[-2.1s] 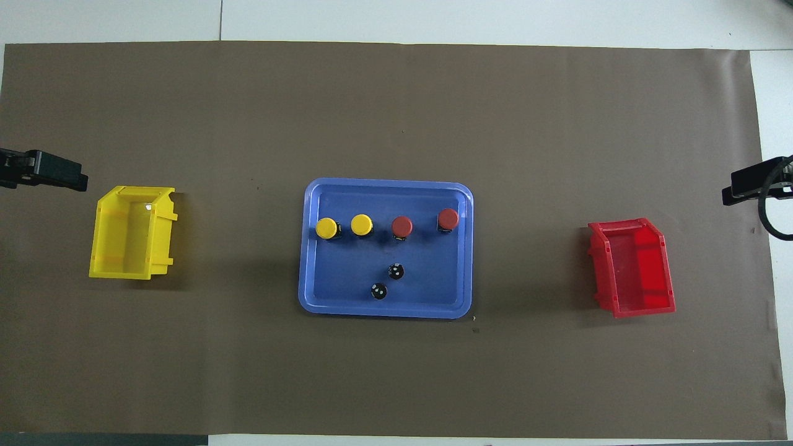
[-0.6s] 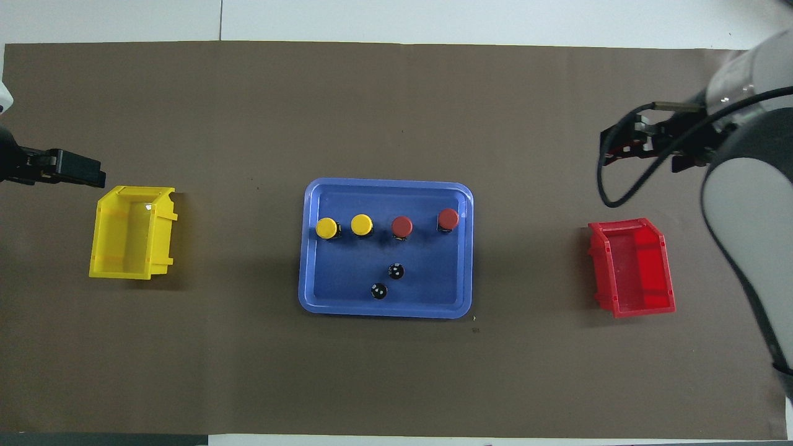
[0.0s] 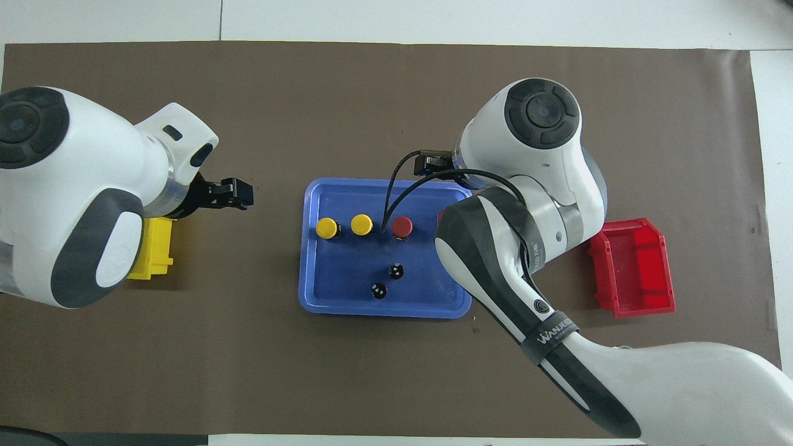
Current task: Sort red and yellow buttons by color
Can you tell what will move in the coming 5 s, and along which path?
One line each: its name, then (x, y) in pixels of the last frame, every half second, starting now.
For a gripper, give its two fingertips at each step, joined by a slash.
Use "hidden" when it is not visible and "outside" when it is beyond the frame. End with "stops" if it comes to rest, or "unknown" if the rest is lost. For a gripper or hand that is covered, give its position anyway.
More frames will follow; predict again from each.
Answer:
yellow button: (327, 229) (327, 229) (327, 229) hidden hidden (327, 229) (306, 221) (157, 192) (96, 199) (108, 219) (122, 238)
red button: (447, 221) (447, 221) hidden hidden hidden (622, 216) (654, 266) (652, 279) (640, 282) (634, 282) (631, 282)
robot's left gripper: (235, 200)/(180, 205) (302, 211)/(258, 220) (329, 219)/(291, 228) (343, 226)/(309, 235) (339, 225)/(310, 233) (335, 224)/(315, 230) (317, 214)/(295, 221) (172, 184)/(148, 189) (91, 192)/(67, 194) (108, 217)/(85, 219) (123, 234)/(102, 237)
robot's right gripper: (481, 177)/(432, 170) (473, 205)/(433, 201) (459, 220)/(426, 219) (453, 223)/(434, 222) (485, 194)/(465, 192) (610, 205)/(587, 206) (666, 268)/(646, 271) (667, 283)/(649, 286) (649, 285)/(632, 288) (642, 285)/(625, 289) (642, 286)/(625, 289)

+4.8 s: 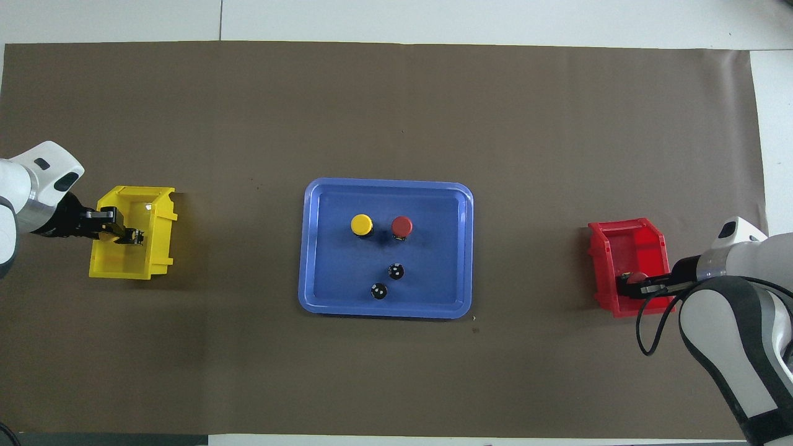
yellow button: (120, 235) (125, 243) (125, 248) (125, 253) (126, 249) hidden hidden hidden hidden hidden (126, 249)
red button: (401, 228) (401, 228) (401, 228) (401, 228) (401, 228) (401, 228) hidden hidden hidden (547, 207) (645, 234)
robot's left gripper: (118, 229)/(96, 232) (129, 239)/(108, 241) (130, 242)/(109, 244) (119, 238)/(83, 241) (131, 222)/(79, 226) (231, 209)/(180, 217) (276, 208)/(227, 218) (282, 205)/(233, 214) (289, 202)/(239, 210) (375, 218)/(329, 226) (387, 223)/(344, 231)
robot's right gripper: (642, 285)/(625, 289) (656, 282)/(619, 289) (646, 242)/(603, 249) (488, 197)/(441, 193) (426, 209)/(384, 206) (423, 213)/(385, 212) (419, 218)/(387, 217) (416, 220)/(392, 220) (428, 205)/(411, 205) (603, 180)/(582, 183) (668, 223)/(650, 224)

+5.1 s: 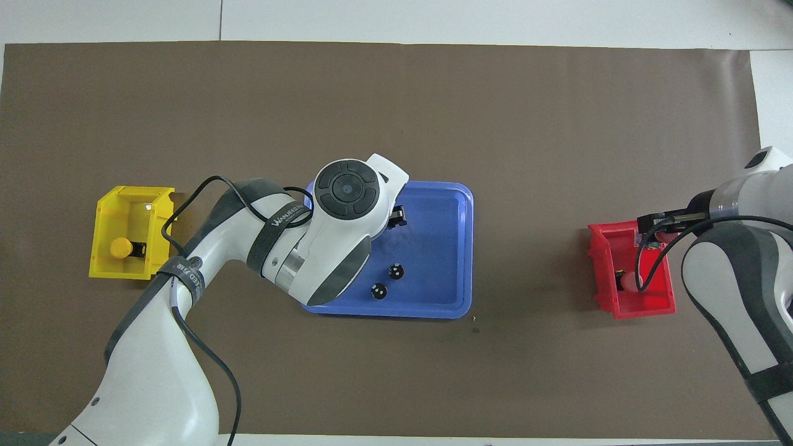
yellow button: hidden hidden hidden (306, 202) (156, 177) (119, 188) (125, 203) (129, 209) stops
red button: (655, 237) (635, 245) (630, 248) stops
robot's left gripper: (386, 222)/(343, 230) (375, 218)/(343, 226) (367, 218)/(348, 223) (327, 198)/(306, 204) (158, 167)/(135, 171) (114, 181)/(92, 182) (124, 196)/(103, 197) (128, 201)/(107, 202) (134, 205)/(113, 206) (141, 196)/(94, 198) (126, 180)/(75, 182)
robot's right gripper: (664, 224)/(646, 225) (642, 237)/(625, 238) (637, 241)/(621, 243) (653, 236)/(617, 239) (711, 207)/(655, 212) outside/(736, 198) outside/(743, 195) outside/(742, 197) outside/(746, 196) stops

